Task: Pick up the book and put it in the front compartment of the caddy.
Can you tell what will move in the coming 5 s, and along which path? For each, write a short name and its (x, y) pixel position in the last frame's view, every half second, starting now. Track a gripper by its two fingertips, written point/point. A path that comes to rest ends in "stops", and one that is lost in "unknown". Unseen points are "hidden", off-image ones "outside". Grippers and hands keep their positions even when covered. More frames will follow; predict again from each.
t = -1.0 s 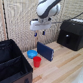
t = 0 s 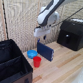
dark blue book: (45, 51) (45, 51) (45, 51) (45, 52) (46, 49) (48, 41) (49, 36) (49, 32) (49, 29) (45, 29) (40, 31)
gripper: (45, 39)/(40, 41) (46, 44)/(41, 46) (47, 48)/(41, 50) (45, 48)/(43, 49) (47, 46)/(45, 46) (48, 37)/(47, 37) (51, 30)/(49, 30) (53, 27)/(51, 27) (52, 25)/(50, 25) (49, 25)/(47, 25) (44, 27)/(42, 27)

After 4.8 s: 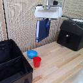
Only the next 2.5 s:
dark blue book: (43, 30) (36, 32) (30, 35) (23, 37) (17, 41) (10, 53)
gripper: (46, 27)/(44, 27) (41, 27)/(39, 27) (35, 29)/(33, 28) (29, 32)/(27, 32) (24, 34)/(22, 33) (17, 45)/(15, 44)

